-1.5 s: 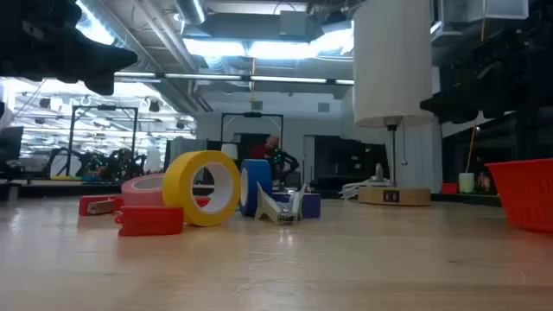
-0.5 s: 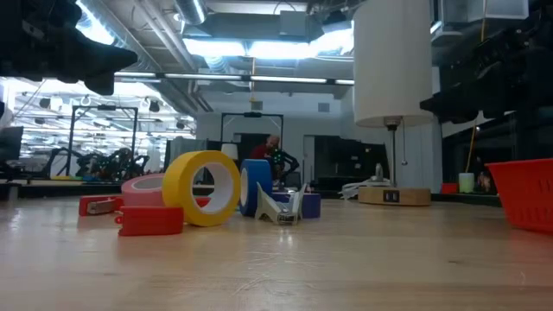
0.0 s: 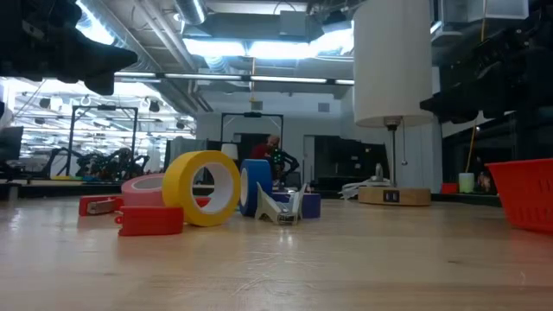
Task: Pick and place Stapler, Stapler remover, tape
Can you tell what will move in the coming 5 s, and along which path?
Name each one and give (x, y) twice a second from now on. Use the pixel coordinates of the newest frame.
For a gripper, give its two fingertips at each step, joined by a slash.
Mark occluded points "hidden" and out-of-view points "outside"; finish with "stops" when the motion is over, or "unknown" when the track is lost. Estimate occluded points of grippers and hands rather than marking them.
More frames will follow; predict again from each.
robot's right gripper: (432, 101)/(420, 107) (432, 101)/(420, 108) (432, 103)/(420, 110) (438, 95)/(423, 103) (421, 88)/(397, 98) (320, 80)/(306, 92) (267, 105)/(261, 115) (269, 143)/(257, 143) (319, 181)/(295, 175) (318, 209)/(292, 196) (305, 210)/(300, 208)

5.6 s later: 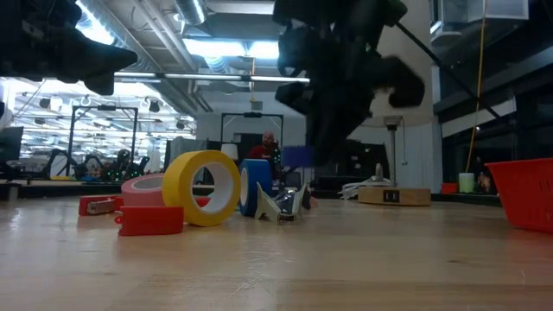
purple tape roll: (305, 156) (338, 85) (397, 53) (456, 22) (505, 12) (531, 39) (551, 59) (551, 138) hidden hidden hidden
robot's right gripper: (317, 160)/(312, 160) (342, 82)/(340, 84) (403, 27)/(402, 30) (459, 12)/(458, 16) (493, 2)/(494, 6) (526, 35)/(528, 38) outside outside outside (549, 203)/outside (541, 176)/(547, 182)

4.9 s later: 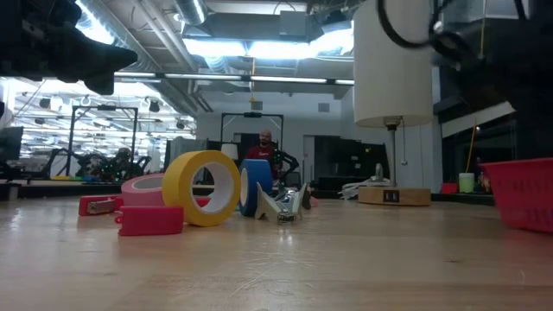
blue tape roll: (256, 187) (256, 187) (256, 187) (256, 187) (256, 187) (256, 187) (256, 187) (256, 187) (246, 189) (219, 193) (219, 192)
robot's right gripper: outside (437, 89)/(443, 100) (305, 12)/(306, 24) (270, 21)/(272, 31) (240, 76)/(241, 81) (242, 111)/(241, 112) (259, 136)/(255, 135) (271, 145)/(257, 136) (269, 177)/(248, 162) (241, 158)/(226, 144) (213, 170)/(202, 156)

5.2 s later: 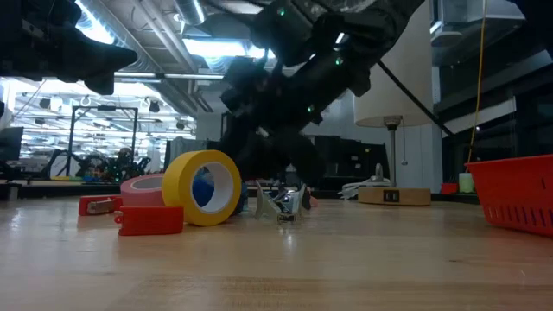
blue tape roll: (219, 192) (225, 190) hidden hidden (149, 214) stops
yellow tape roll: (201, 188) (201, 188) (170, 188) (115, 186) (56, 184) (26, 182) (13, 181) (6, 181) stops
red mini stapler with loop: (150, 221) (150, 221) (104, 229) (60, 235) (20, 240) (4, 242) stops
robot's right gripper: (215, 186)/(206, 171) (218, 184)/(217, 182) (248, 101)/(248, 101) (258, 33)/(258, 33) (229, 30)/(228, 32) (204, 41)/(204, 43) (180, 51)/(179, 54) (152, 60)/(150, 62) (171, 96)/(166, 105) (149, 155)/(143, 156) (161, 200)/(156, 196)

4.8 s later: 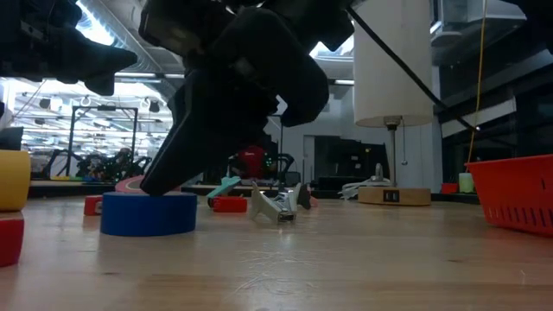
blue tape roll: (149, 213) (148, 209) (150, 214) (151, 214) (165, 205) (212, 157) (279, 73) (387, 50) (455, 87) (522, 124) (541, 143)
robot's right gripper: (155, 196)/(151, 193) (160, 192)/(155, 189) (159, 183)/(156, 182) (161, 204)/(157, 202) (163, 219)/(162, 218) (209, 149)/(208, 150) (269, 62)/(270, 66) (371, 47)/(373, 49) (455, 36)/(459, 37) (510, 111)/(515, 112) (524, 165)/(528, 166)

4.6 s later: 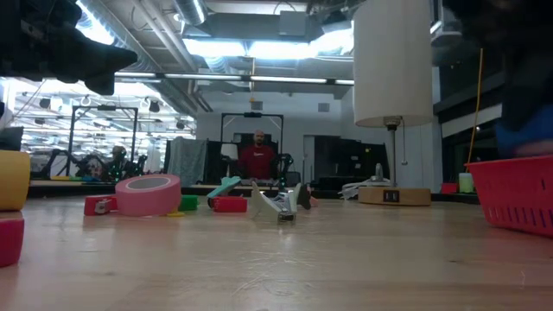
blue tape roll: (536, 131) (543, 146) (550, 161) hidden hidden hidden hidden hidden hidden hidden hidden
robot's right gripper: (511, 131)/(516, 133) (530, 166)/(535, 168) (511, 164)/(518, 167) (507, 165)/(525, 171) (486, 118)/(503, 130) (335, 91)/(344, 107) (259, 109)/(262, 112) (246, 134)/(251, 135) (214, 127)/(217, 126) (225, 156)/(223, 153) (248, 175)/(243, 171)

